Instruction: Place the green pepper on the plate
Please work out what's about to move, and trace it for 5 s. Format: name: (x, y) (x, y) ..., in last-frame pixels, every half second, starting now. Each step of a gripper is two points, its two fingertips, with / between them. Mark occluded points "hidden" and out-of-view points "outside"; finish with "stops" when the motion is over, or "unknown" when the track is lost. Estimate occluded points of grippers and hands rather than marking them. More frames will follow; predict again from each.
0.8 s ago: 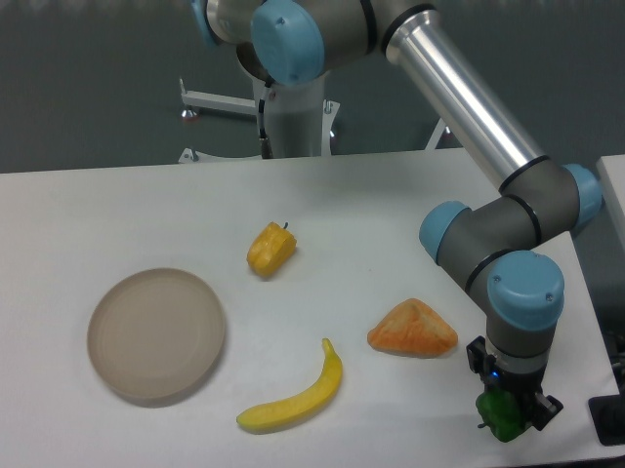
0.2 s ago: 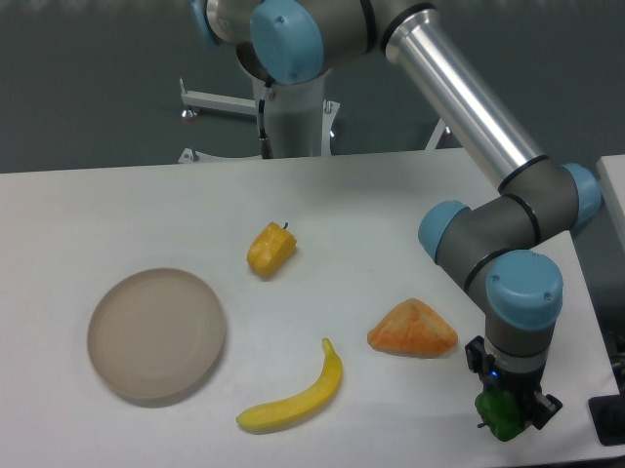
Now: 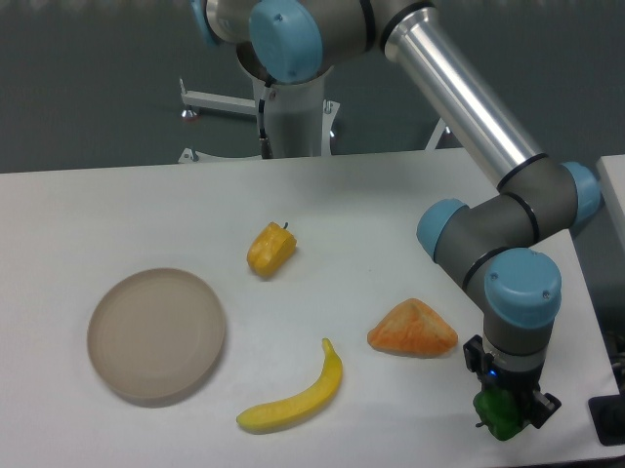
green bell pepper: (502, 410) (422, 387) (328, 364) (234, 342) (168, 326) (159, 332) (154, 335) stops
gripper: (522, 420)/(494, 395) (476, 397)/(448, 373) (346, 372)/(314, 352) (221, 334)/(189, 320) (183, 325)/(152, 314) (173, 336)/(143, 325) (168, 339)/(139, 327) (165, 341)/(137, 327) (166, 339)/(139, 325) (172, 341)/(132, 319) (184, 337)/(137, 309)

